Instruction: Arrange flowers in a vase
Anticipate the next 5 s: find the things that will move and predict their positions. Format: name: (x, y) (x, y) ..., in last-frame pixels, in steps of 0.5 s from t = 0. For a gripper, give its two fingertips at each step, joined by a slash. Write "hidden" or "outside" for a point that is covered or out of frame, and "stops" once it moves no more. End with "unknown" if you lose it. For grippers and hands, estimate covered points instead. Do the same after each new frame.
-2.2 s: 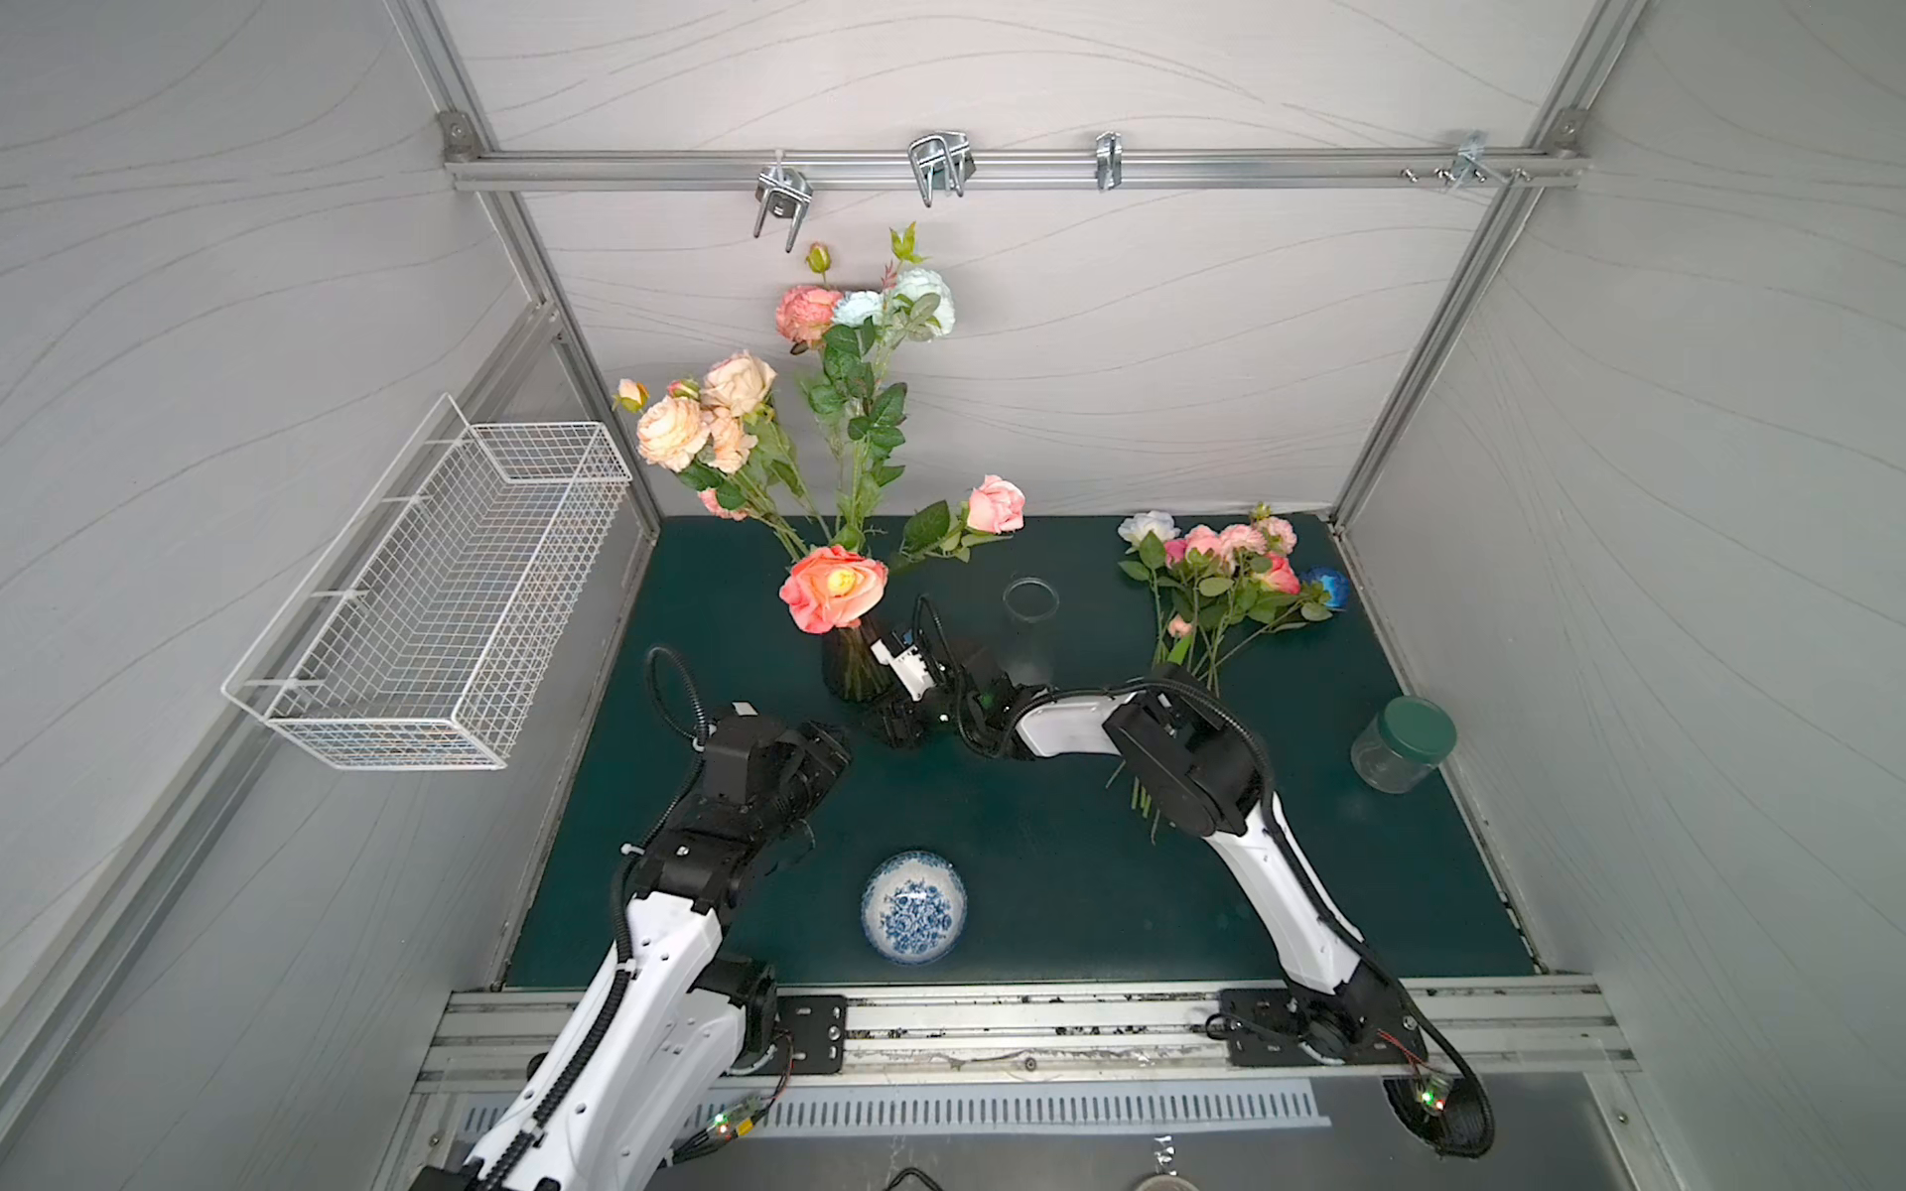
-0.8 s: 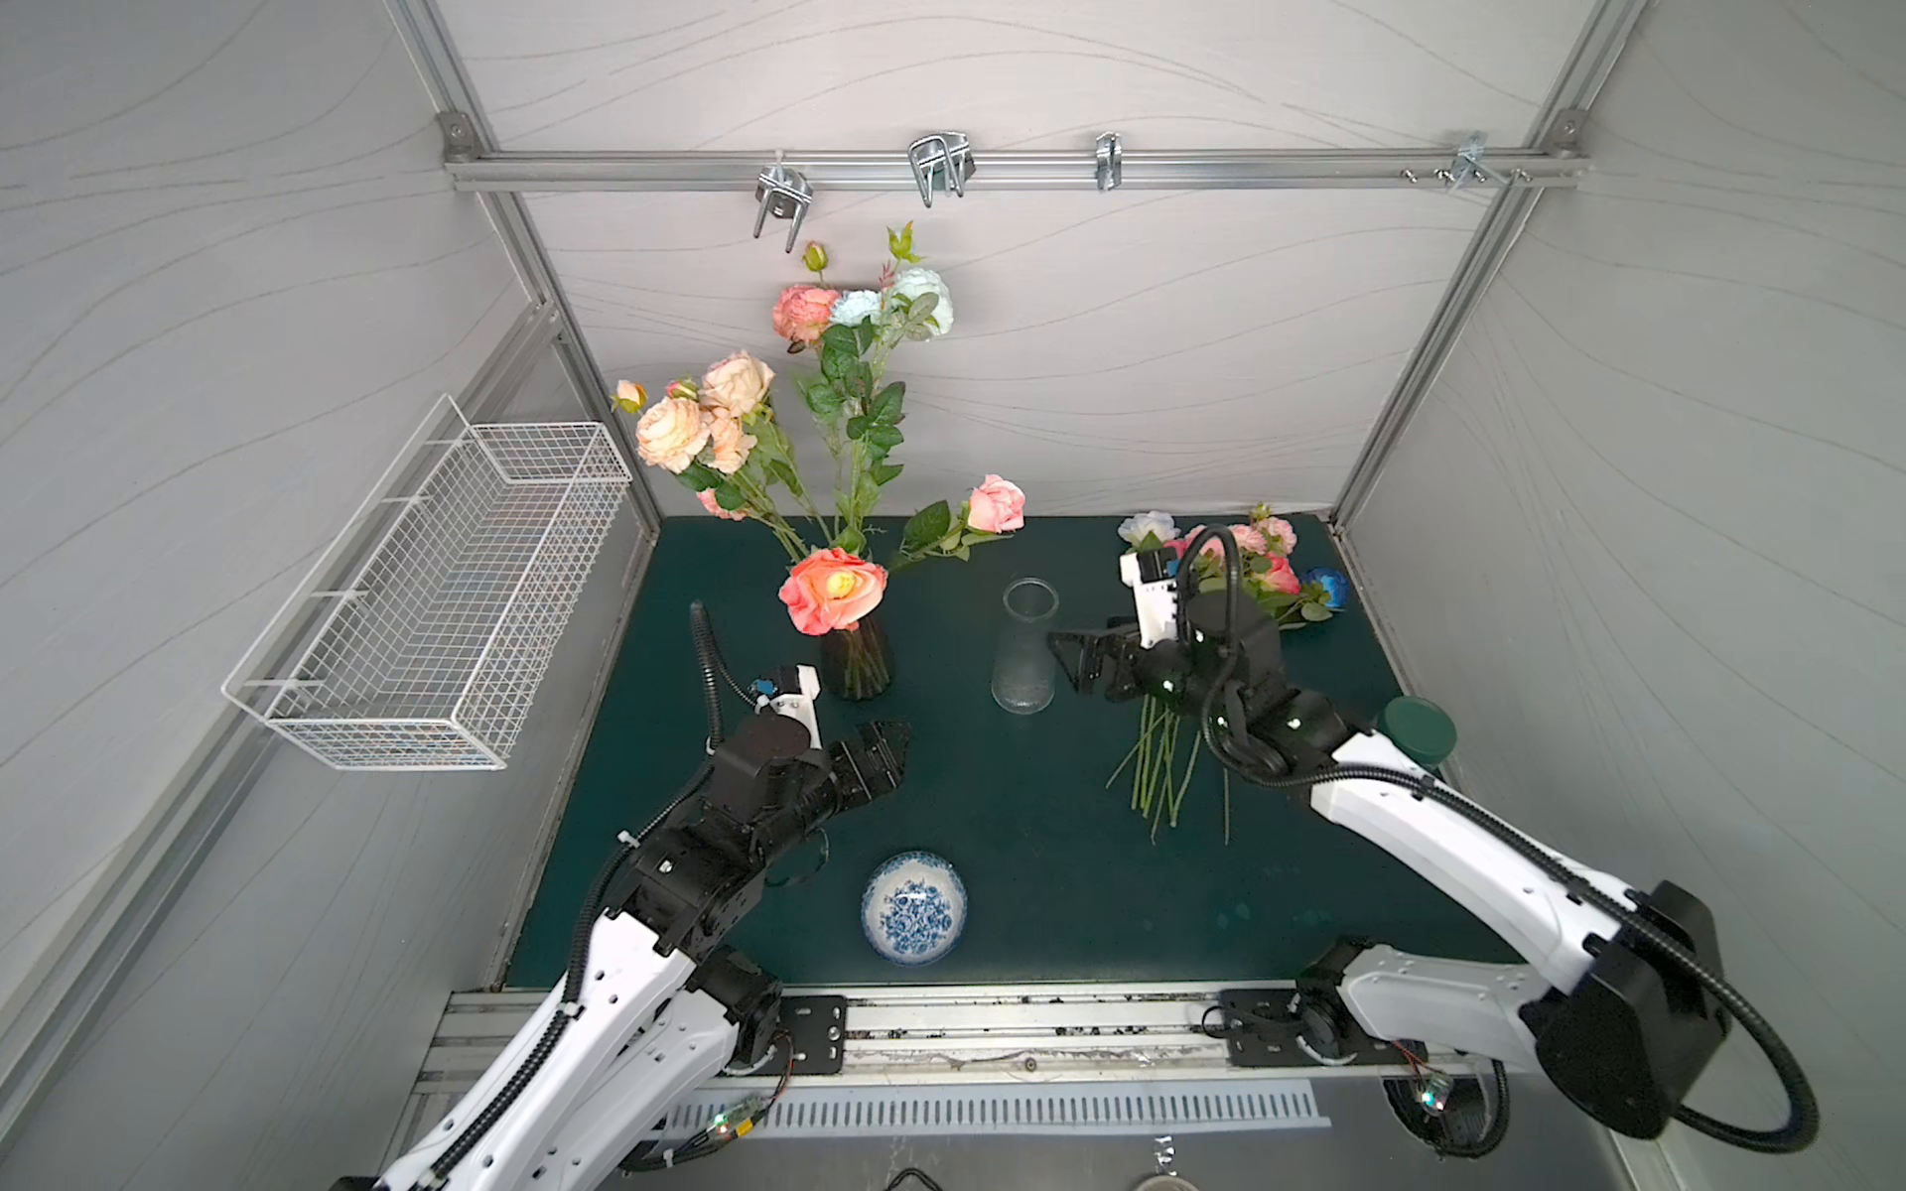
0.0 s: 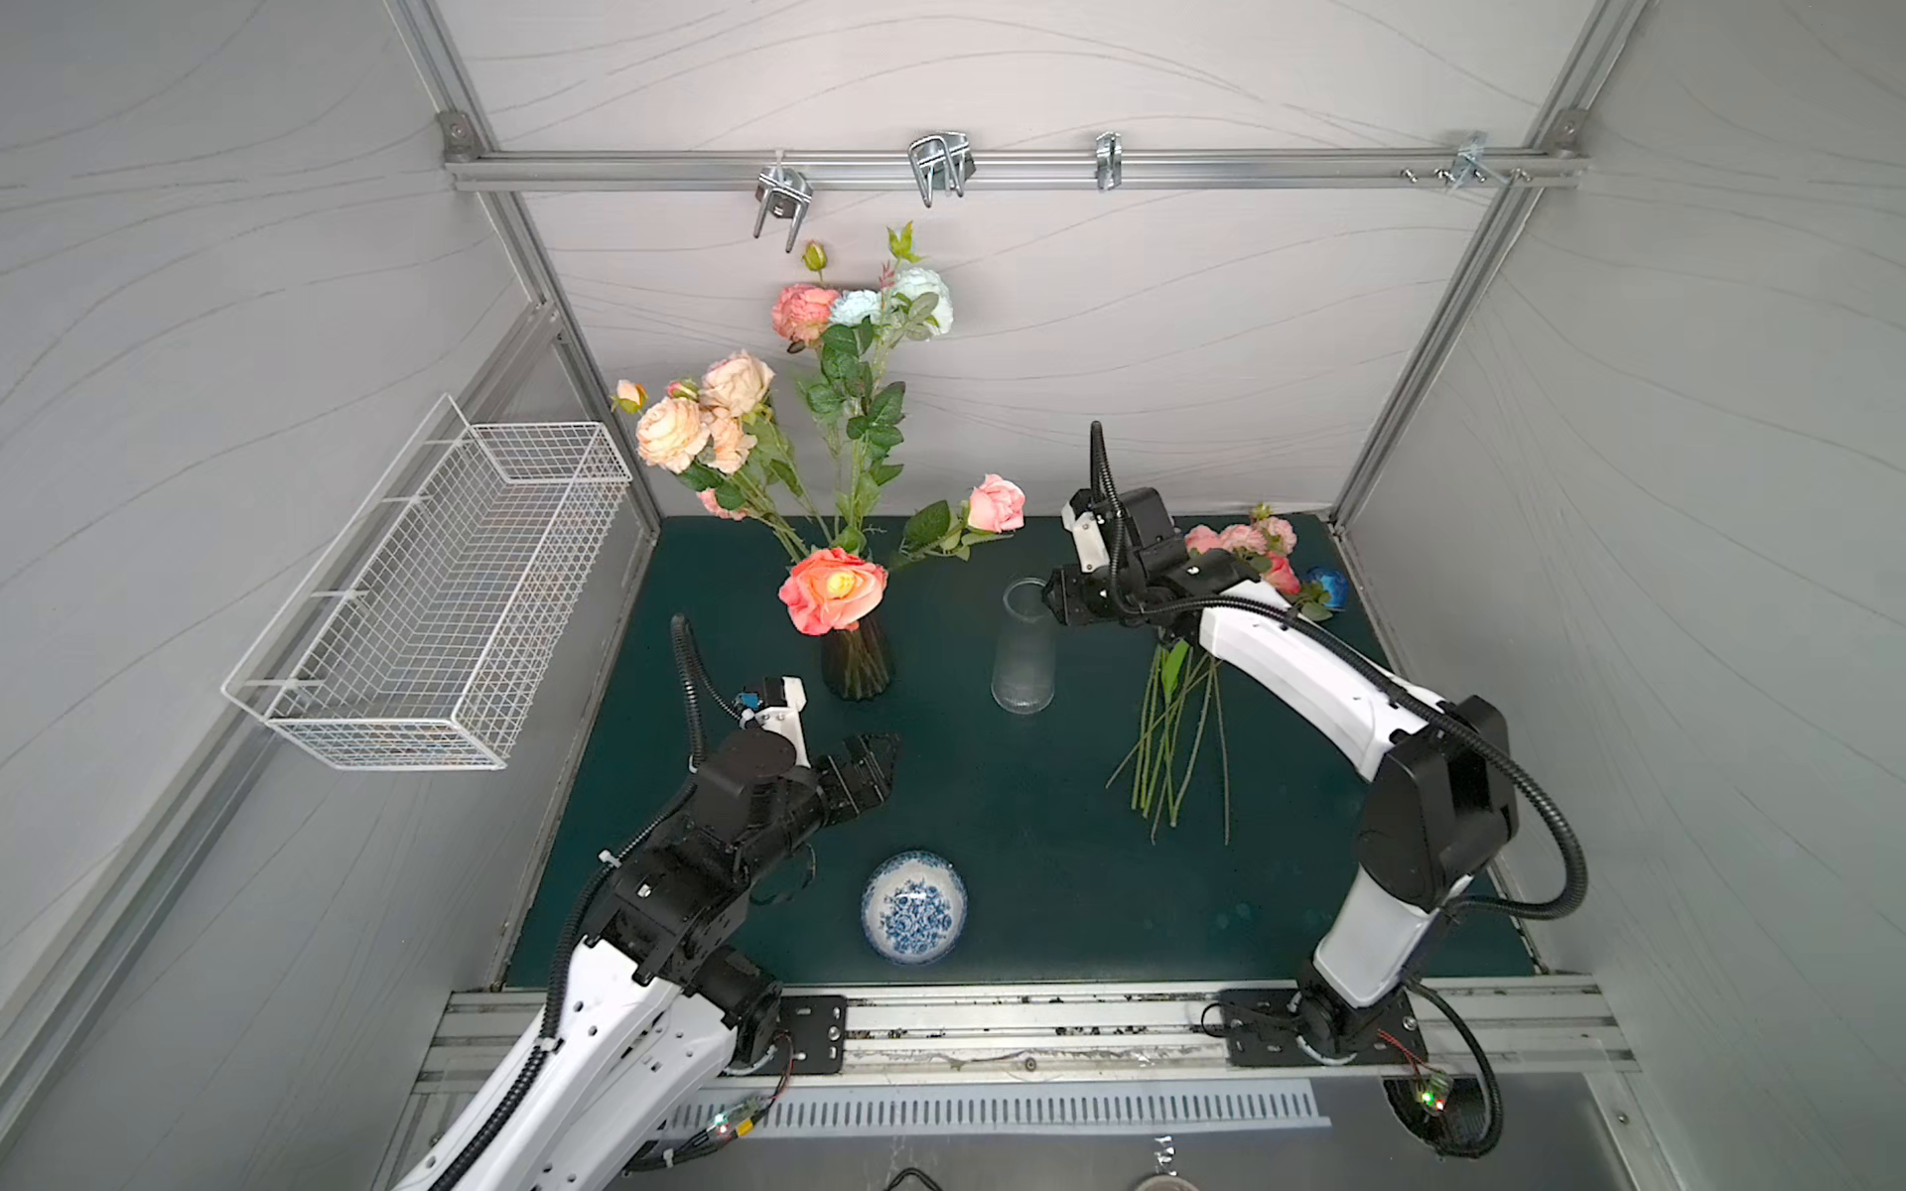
clear glass vase: (1024, 646) (1030, 657) (1052, 701) (1046, 758) stops
light pink rose: (1188, 634) (1188, 634) (1188, 634) (1188, 634) (1188, 634) (1188, 634) (1188, 634) (1199, 600) (1227, 515) (1155, 435) (1150, 499)
right gripper: (1045, 607)/(1042, 587) (1051, 609)/(1051, 597) (1070, 650)/(1070, 638) (1078, 694)/(1078, 680) (1155, 652)/(1155, 627) (1185, 638)/(1185, 612) (1179, 640)/(1182, 619) (1187, 623)/(1189, 613) (1206, 587)/(1206, 575) (1123, 509)/(1123, 497) (1112, 573)/(1110, 558)

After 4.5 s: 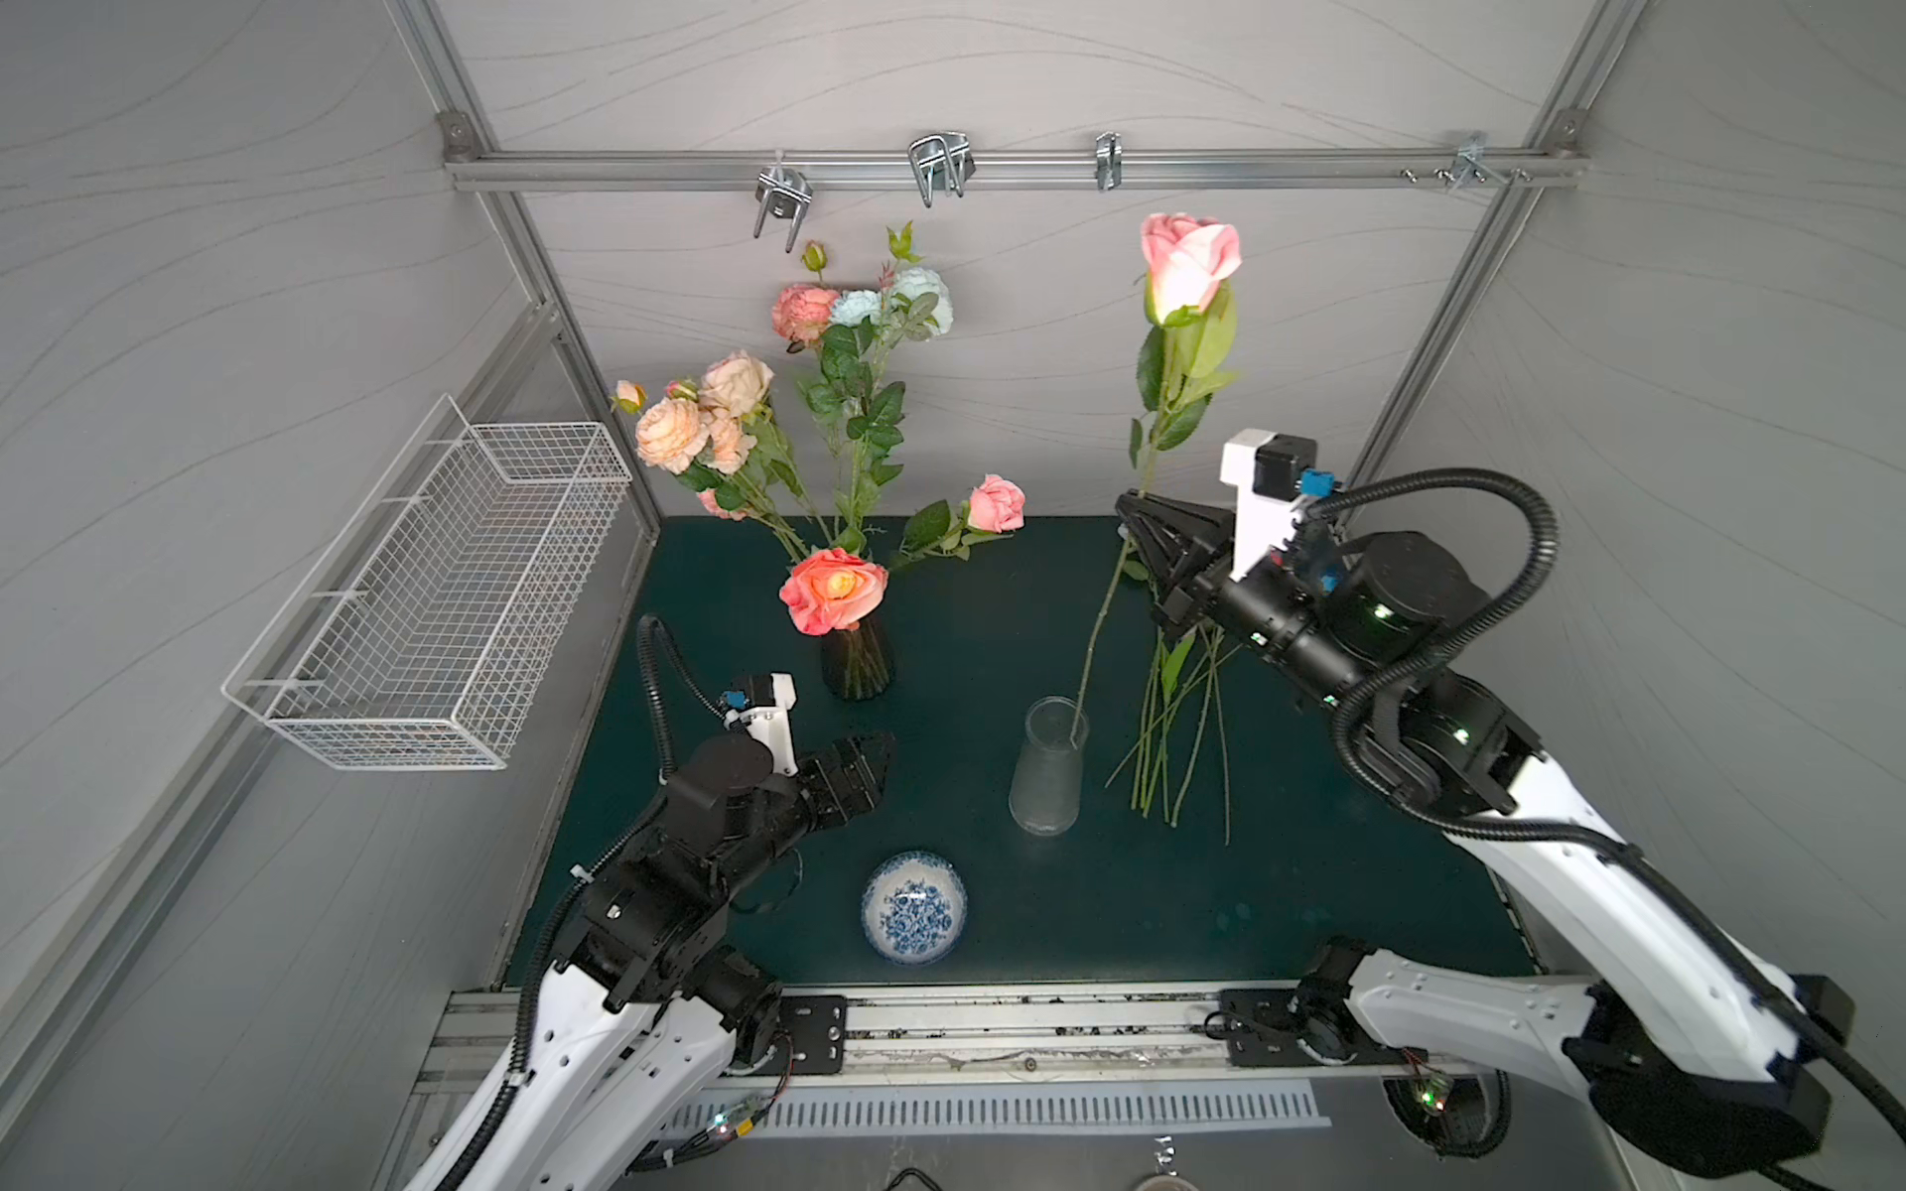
light pink rose: (1155, 435) (1150, 499) (1145, 562) (1142, 615) stops
hot pink rose: (1188, 649) (1188, 649) (1188, 649) (1188, 649) (1188, 649) (1188, 649) (1188, 649) (1188, 649) (1193, 649) (1203, 640) (1232, 603)
right gripper: (1123, 509)/(1123, 497) (1112, 573)/(1110, 558) (1101, 637)/(1097, 618) (1114, 694)/(1110, 667) (1170, 724)/(1168, 688) (1195, 703)/(1196, 674) (1197, 646)/(1202, 621) (1188, 624)/(1194, 602) (1185, 625)/(1190, 610) (1200, 618)/(1203, 609) (1235, 607)/(1236, 596)

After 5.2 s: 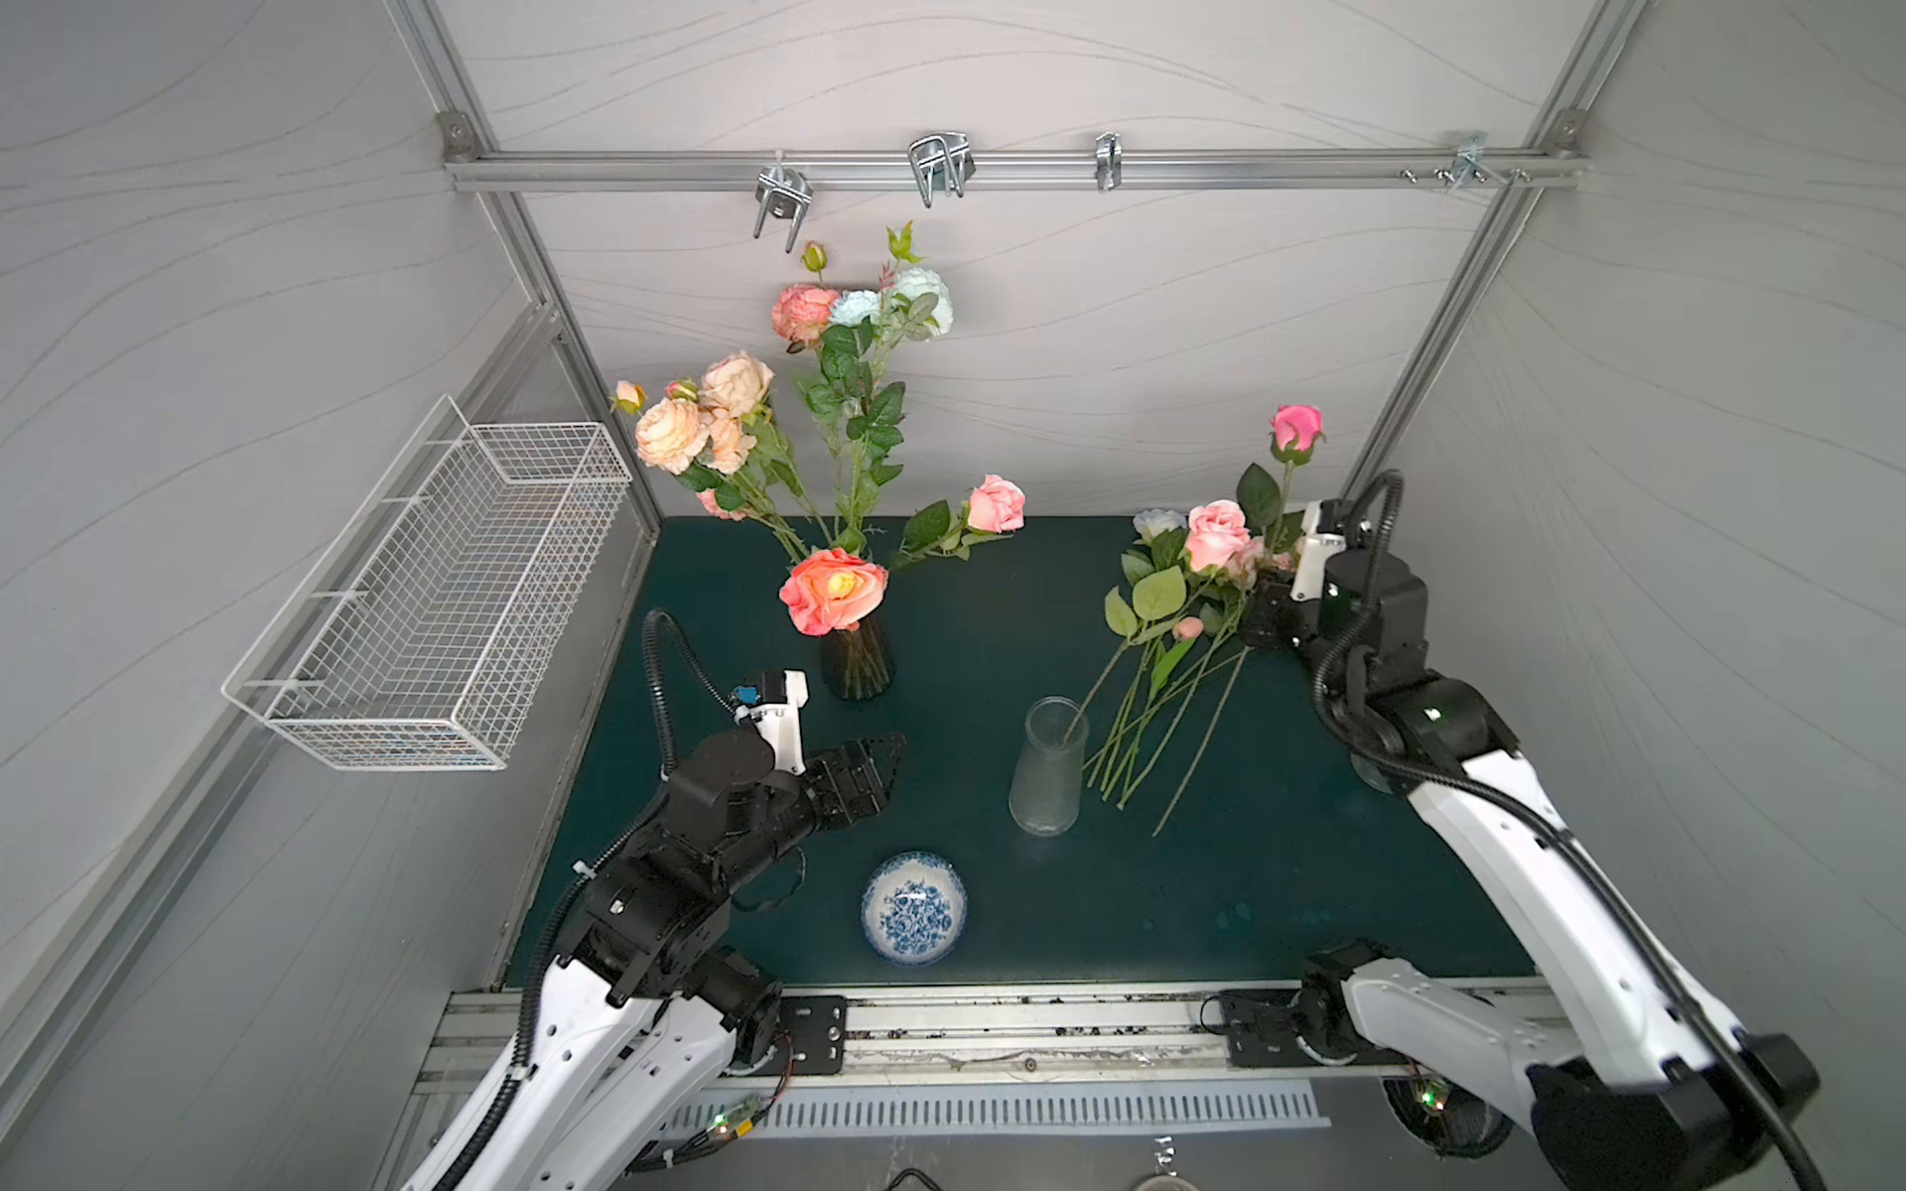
hot pink rose: (1248, 584) (1158, 551) (1067, 518) (977, 485) (971, 567) (965, 649) (972, 632) stops
right gripper: (1248, 604)/(1248, 593) (1165, 572)/(1166, 560) (1083, 539)/(1085, 527) (1001, 506)/(1004, 494) (1004, 569)/(1026, 540) (1007, 631)/(1048, 587) (1088, 744)/(1123, 691) (1146, 821)/(1170, 774) (1187, 767)/(1199, 735) (1204, 678)/(1212, 650) (1200, 648)/(1206, 625)

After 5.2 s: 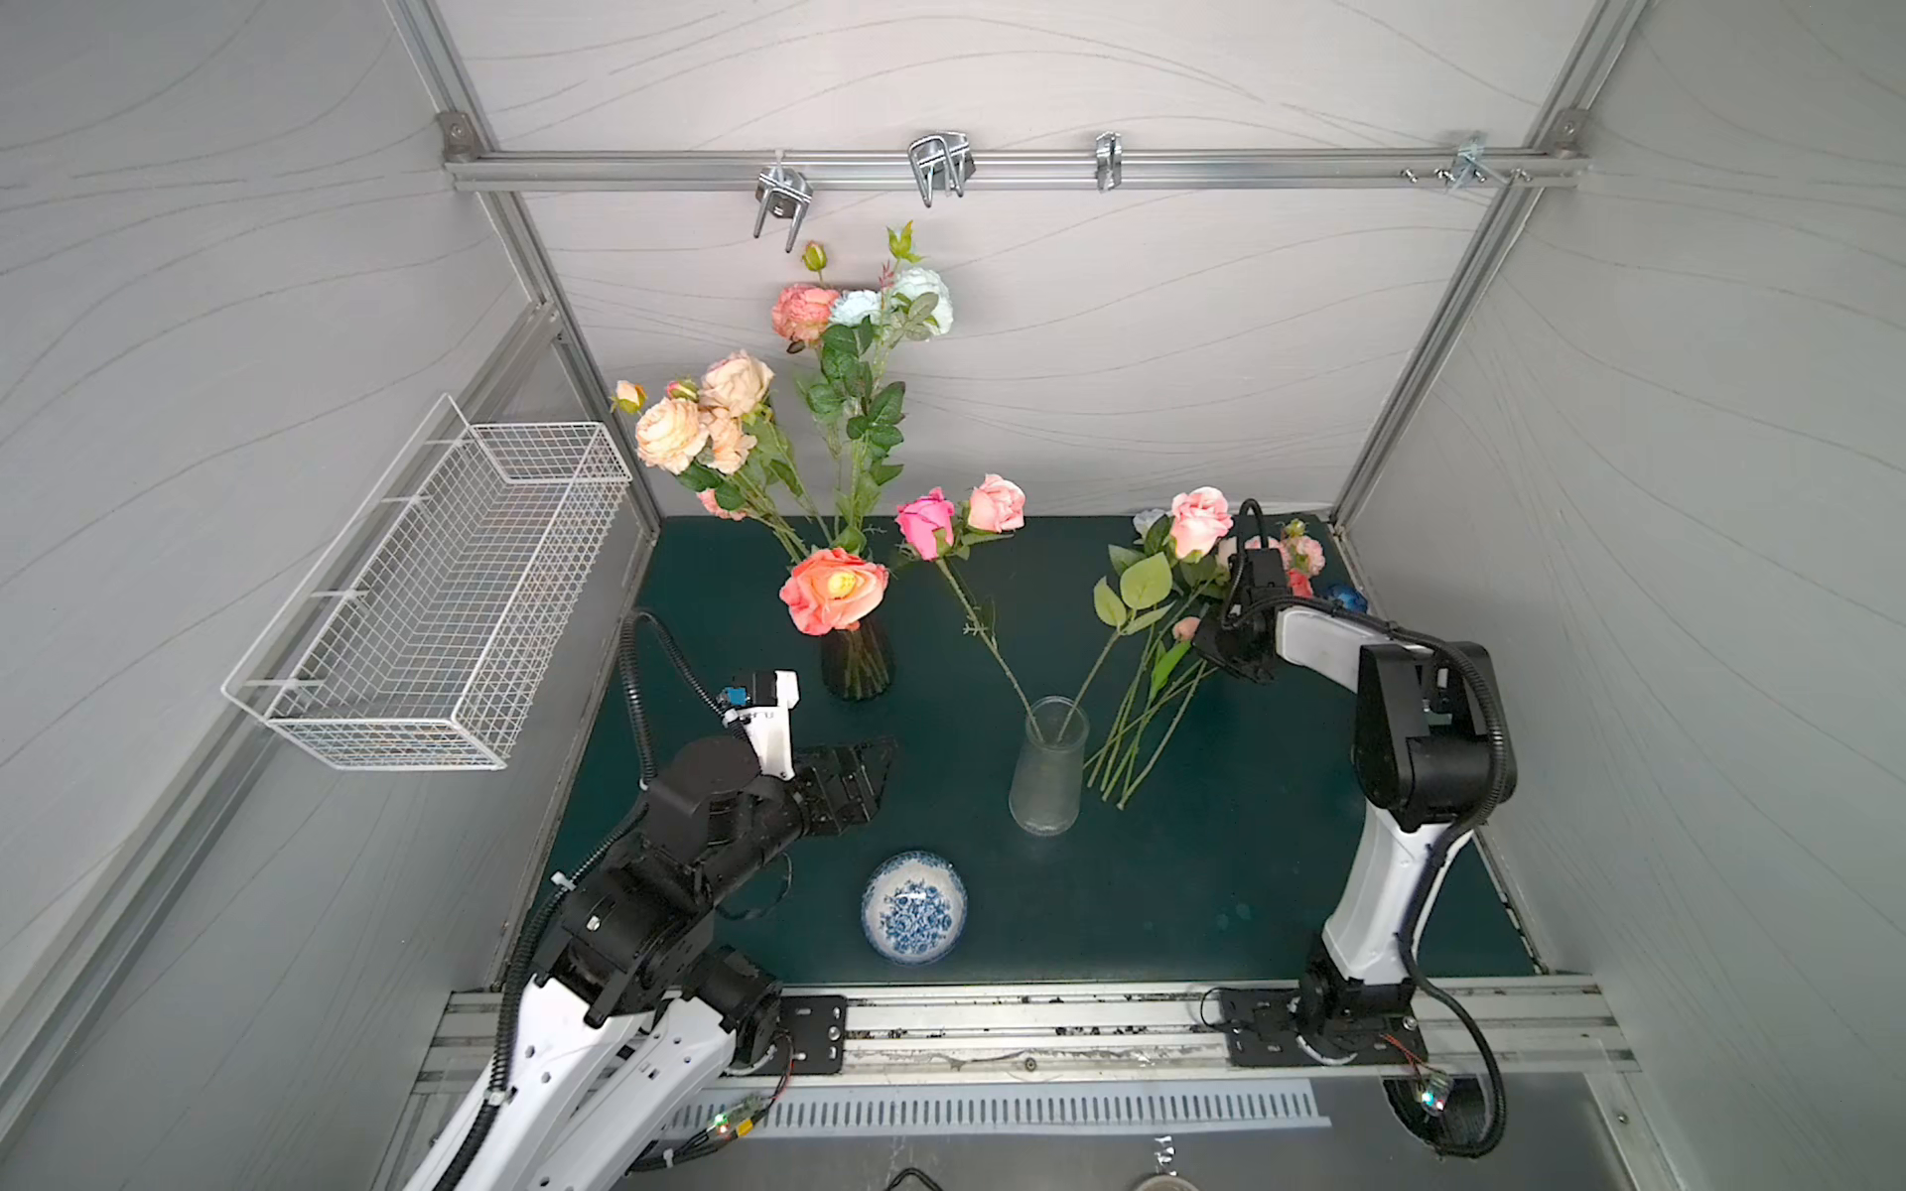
pink multi-bloom peony stem: (1236, 625) (1239, 622) (1290, 569) (1350, 452) (1273, 376) (1063, 361) (1012, 351) (1028, 476) (1012, 584) (989, 602) (965, 621)
right gripper: (1197, 649)/(1203, 628) (1200, 646)/(1203, 637) (1233, 616)/(1236, 607) (1261, 597)/(1265, 585) (1207, 570)/(1213, 558) (1055, 560)/(1061, 549) (1012, 548)/(1019, 539) (1033, 634)/(1039, 625) (1030, 685)/(1057, 661) (1095, 701)/(1129, 681) (1160, 717)/(1201, 701)

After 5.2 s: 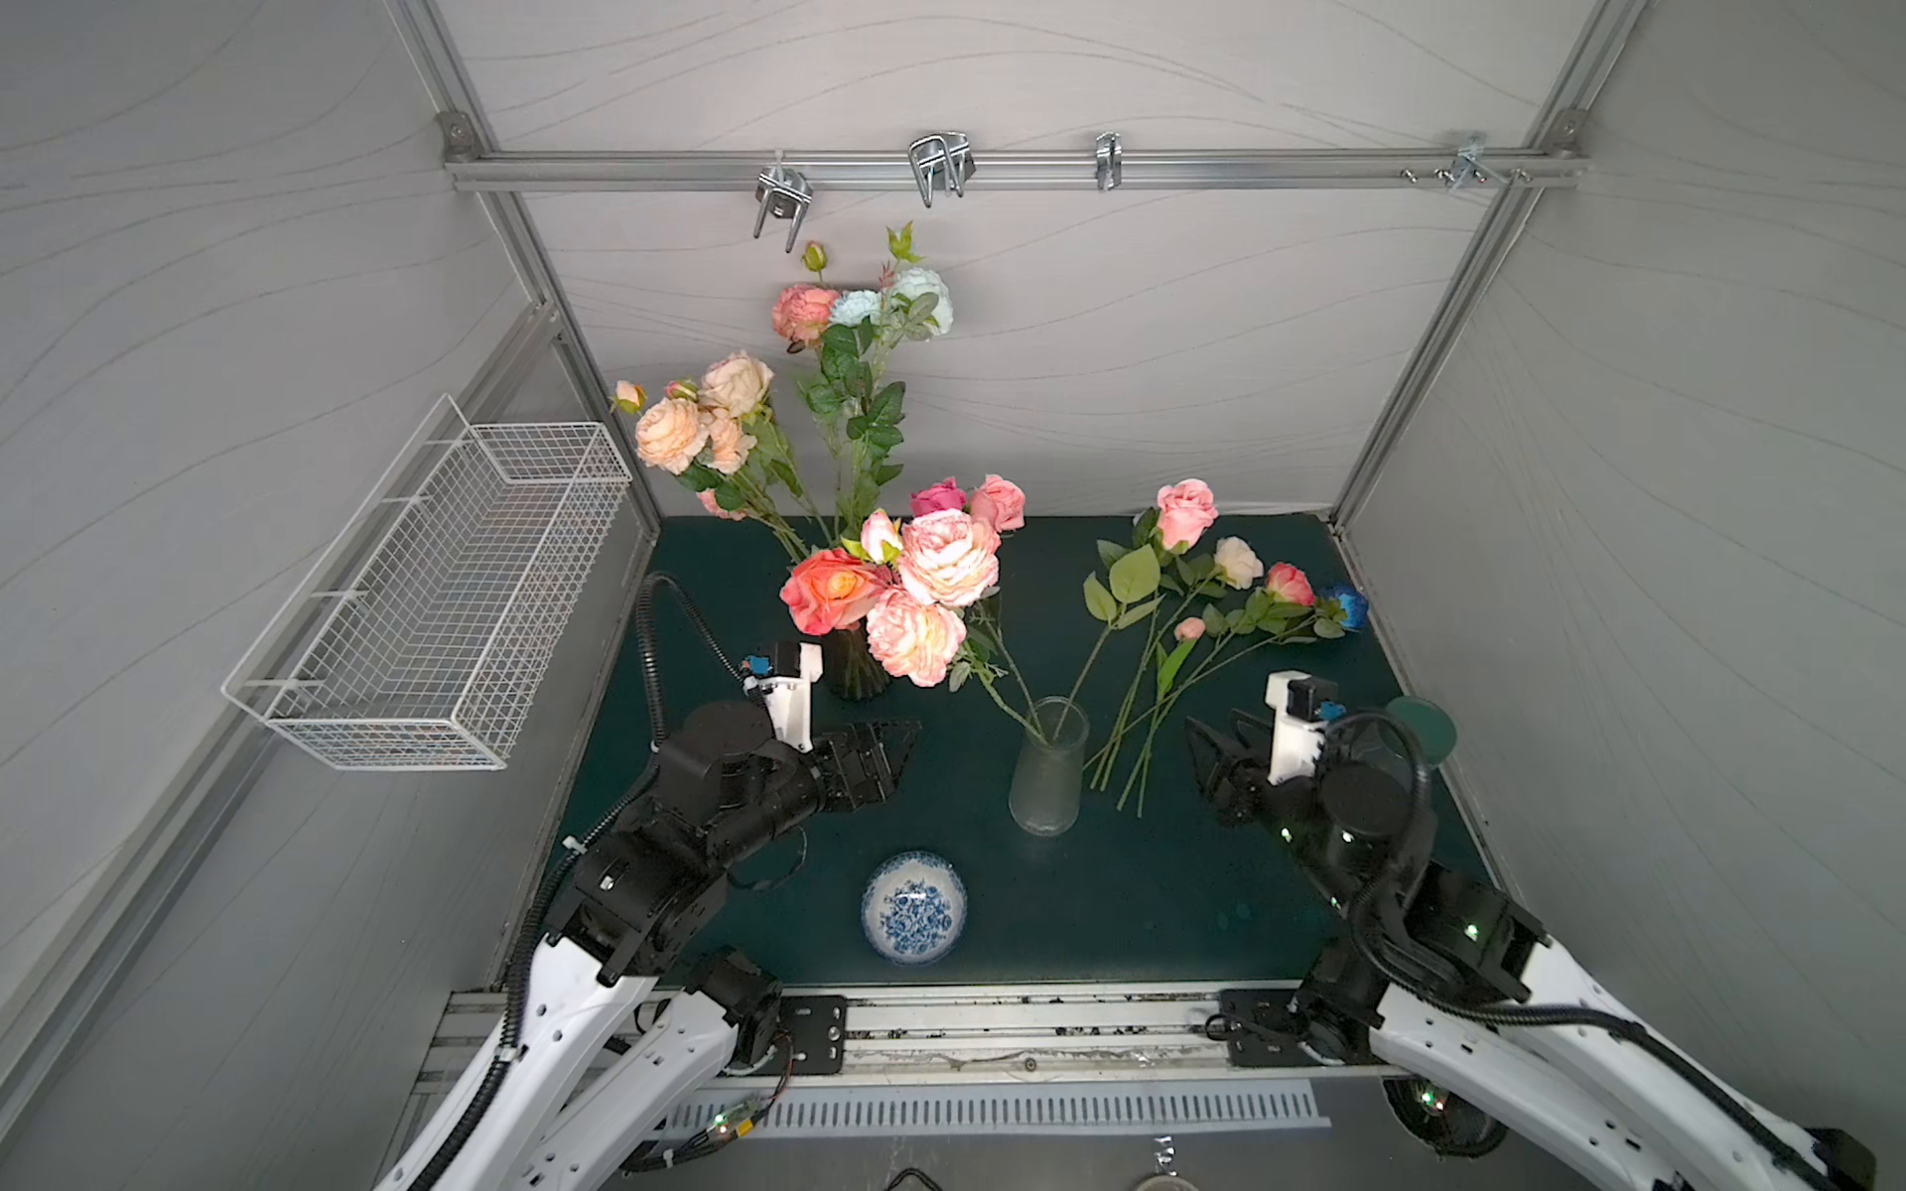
blue rose: (1251, 661) (1251, 661) (1251, 662) (1249, 664) (1258, 658) (1316, 635) (1362, 607) (1281, 587) (1203, 485) (1212, 467) (1230, 516)
left gripper: (908, 721)/(920, 744) (899, 740)/(910, 764) (898, 749)/(907, 773) (899, 750)/(908, 773) (897, 751)/(906, 774) (880, 761)/(898, 785) (856, 758)/(897, 796) (891, 723)/(912, 768) (912, 692)/(929, 738) (1055, 712)/(1087, 787) (1154, 640)/(1189, 696)
right gripper: (1185, 724)/(1230, 709) (1243, 688)/(1266, 661) (1240, 676)/(1255, 650) (1243, 673)/(1253, 653) (1250, 666)/(1256, 657) (1269, 674)/(1276, 665) (1279, 677)/(1287, 669) (1224, 685)/(1231, 676) (1140, 613)/(1146, 601) (1139, 590)/(1145, 578) (1167, 639)/(1173, 629)

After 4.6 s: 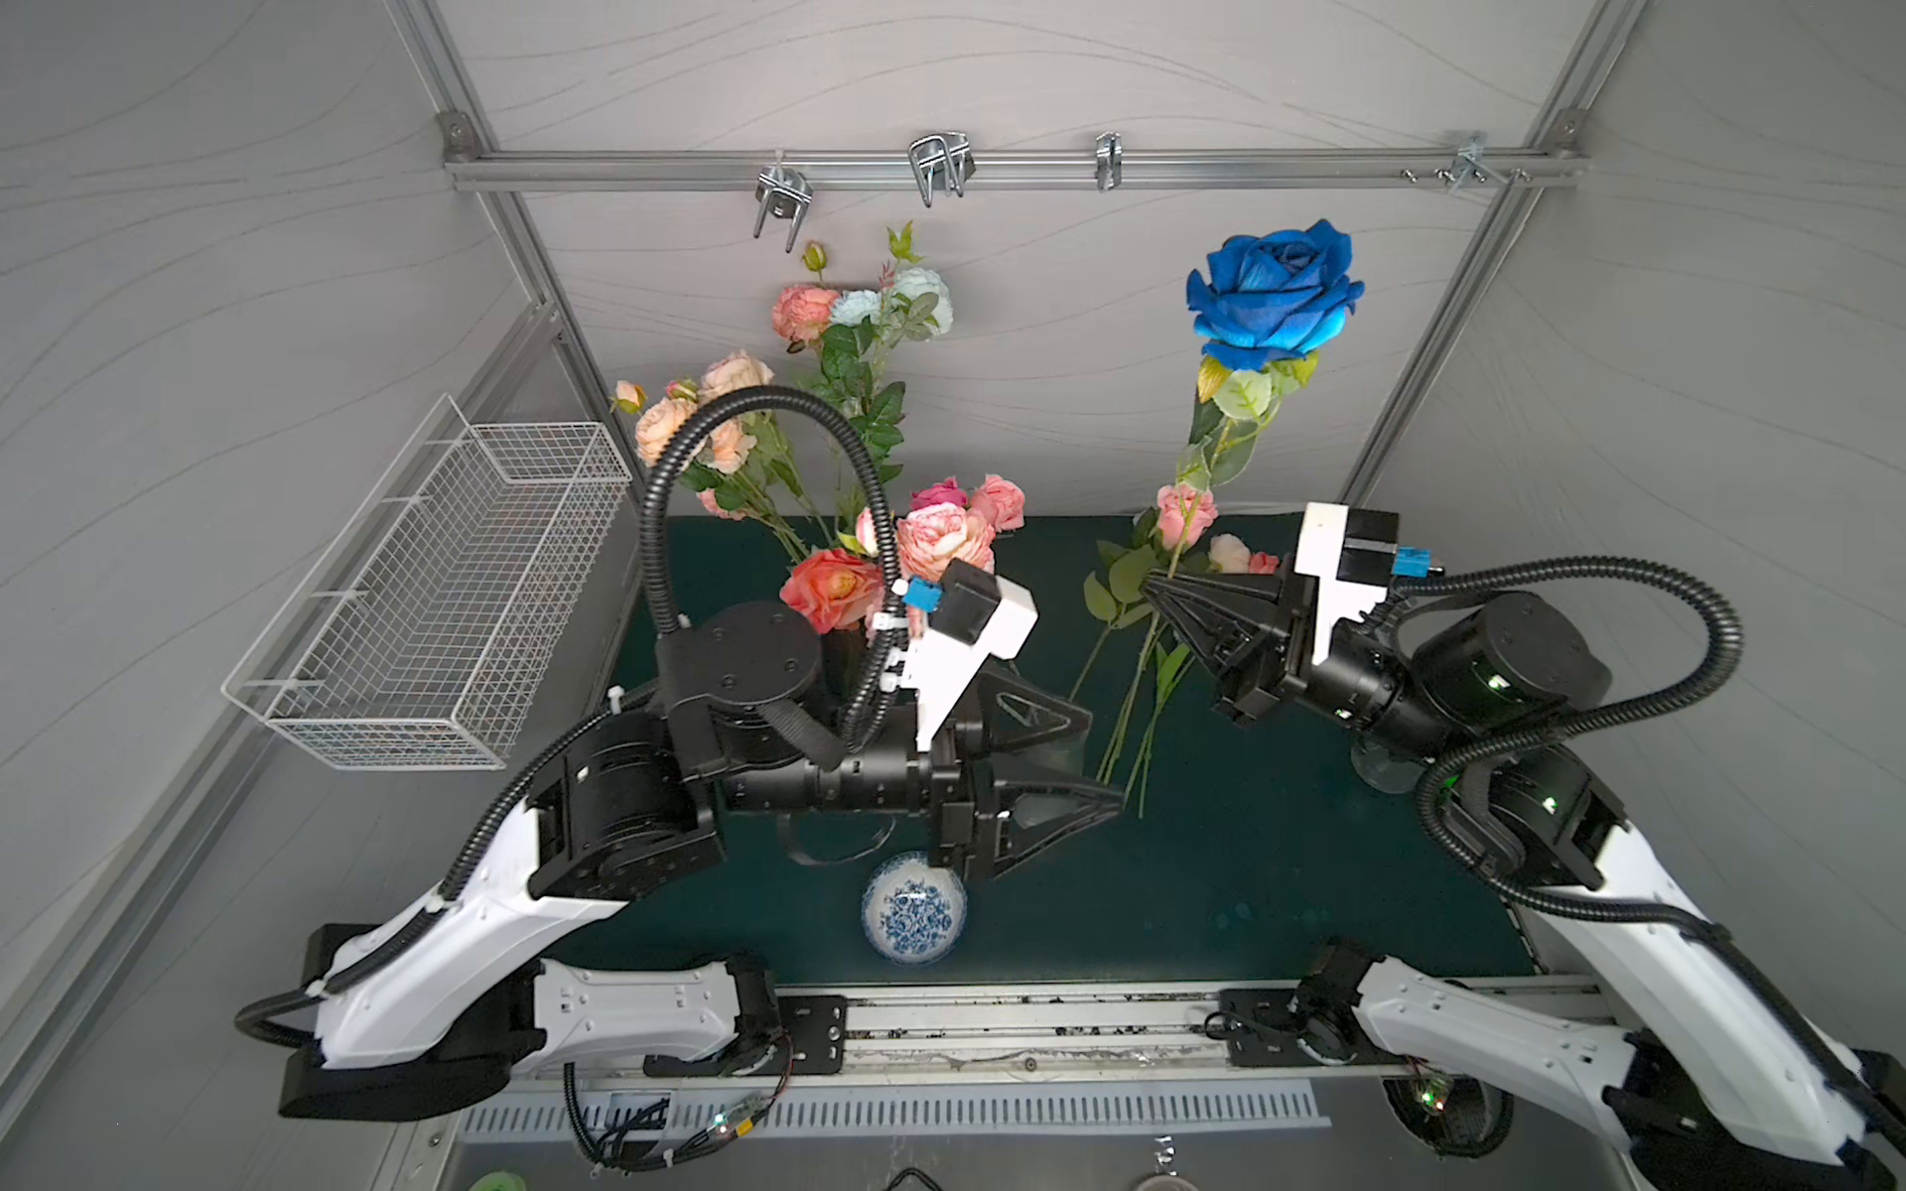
blue rose: (1218, 470) (1233, 528) (1234, 548) (1247, 546) (1212, 527) (1171, 507) (1161, 505) (1158, 542) (1160, 579) (1157, 597) (1165, 603)
left gripper: (1090, 718)/(1126, 801) (1169, 621)/(1205, 669) (1219, 618)/(1235, 636) (1225, 618)/(1234, 627) (1193, 600)/(1202, 609) (1159, 583)/(1167, 592) (1146, 586)/(1155, 595) (1144, 613)/(1153, 622) (1116, 615)/(1140, 630) (1095, 593)/(1148, 600) (993, 531)/(1070, 615)
right gripper: (1144, 590)/(1150, 578) (1173, 652)/(1179, 642) (1184, 676)/(1193, 662) (1212, 698)/(1235, 643) (1270, 716)/(1297, 654) (1322, 729)/(1349, 669) (1319, 727)/(1349, 667) (1319, 727)/(1349, 667) (1301, 721)/(1334, 663) (1238, 722)/(1280, 679) (1195, 740)/(1240, 724)

